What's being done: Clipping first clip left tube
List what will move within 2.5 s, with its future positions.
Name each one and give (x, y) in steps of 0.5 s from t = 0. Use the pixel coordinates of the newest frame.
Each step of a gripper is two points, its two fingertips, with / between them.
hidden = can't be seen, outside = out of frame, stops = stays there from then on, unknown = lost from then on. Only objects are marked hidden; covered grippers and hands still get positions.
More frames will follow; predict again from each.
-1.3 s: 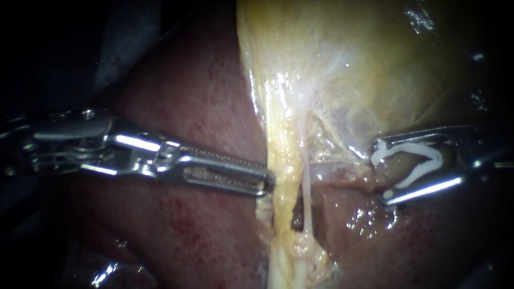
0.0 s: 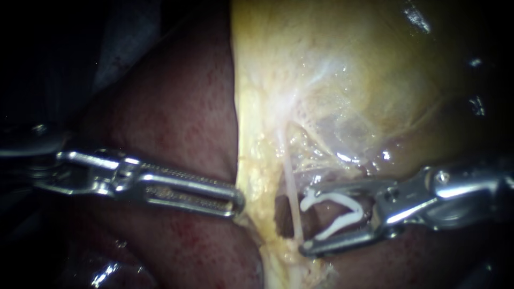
white surgical clip: (333, 214) (311, 231) (291, 238) (268, 247) (266, 244) (264, 242)
right gripper: (304, 192)/(302, 251) (284, 205)/(280, 266) (266, 212)/(261, 271) (243, 226)/(239, 277) (241, 232)/(239, 263) (239, 237)/(239, 252)

